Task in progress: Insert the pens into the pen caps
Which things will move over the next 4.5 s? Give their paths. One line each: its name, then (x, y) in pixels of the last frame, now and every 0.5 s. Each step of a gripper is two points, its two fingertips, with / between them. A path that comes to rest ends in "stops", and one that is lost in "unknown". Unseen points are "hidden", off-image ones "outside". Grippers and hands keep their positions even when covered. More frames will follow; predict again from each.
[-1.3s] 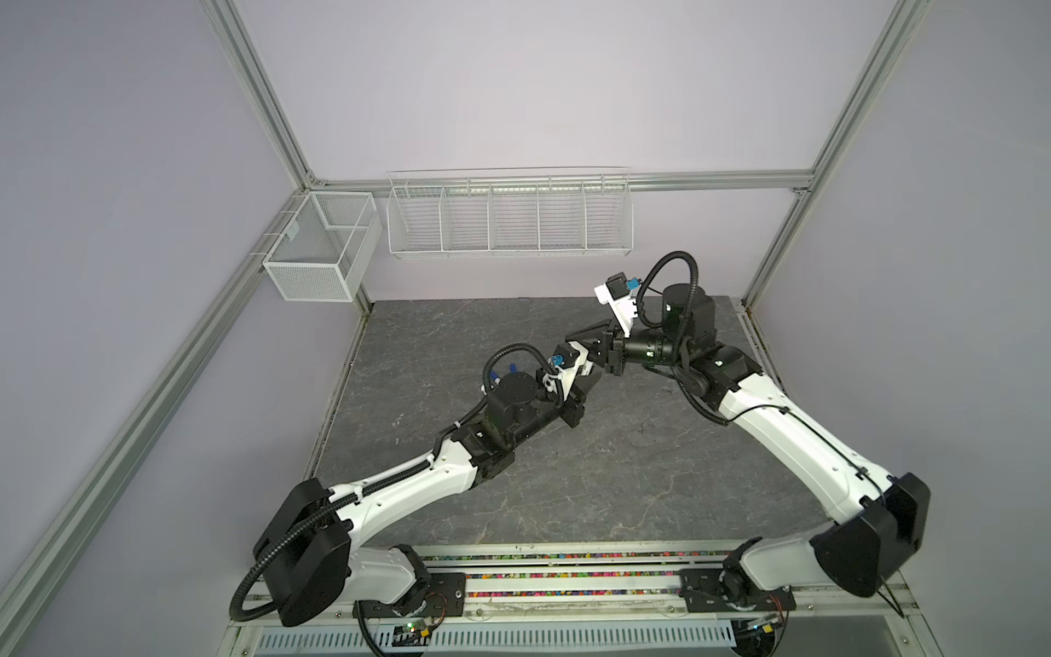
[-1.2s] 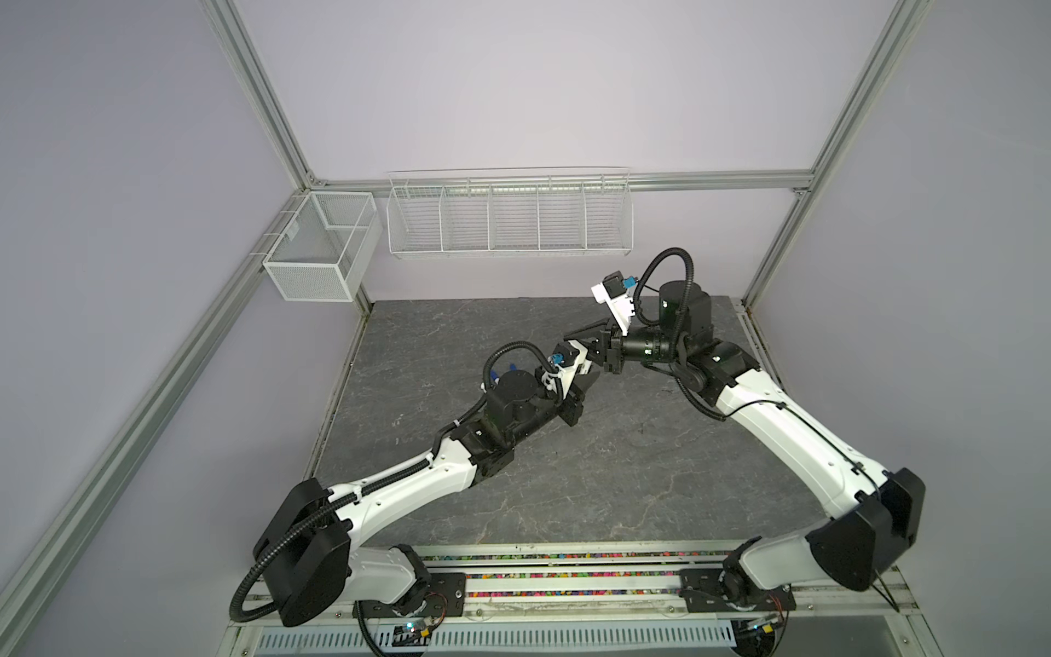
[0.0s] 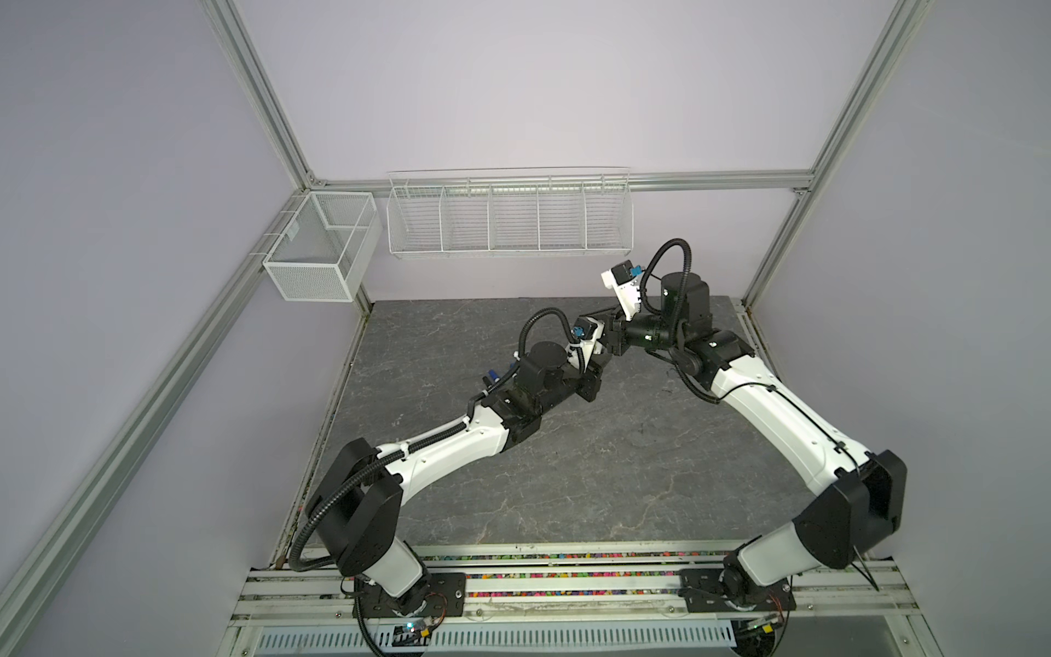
white marker pen with black cap: (594, 335) (593, 356) (591, 376) (564, 376) (560, 393) stops
left gripper: (599, 343)/(606, 347) (598, 365)/(606, 368) (596, 386)/(606, 389) (566, 389)/(575, 389) (556, 397)/(567, 396) (548, 384)/(563, 384) (518, 370)/(540, 373) (424, 378)/(454, 388) (416, 382)/(449, 387) (412, 385)/(440, 387)
right gripper: (578, 315)/(580, 320) (596, 326)/(598, 331) (614, 337)/(616, 342) (618, 345)/(620, 350) (617, 350)/(619, 354) (635, 351)/(640, 365) (658, 359)/(667, 377) (680, 393)/(694, 385) (682, 392)/(689, 404) (682, 389)/(684, 412)

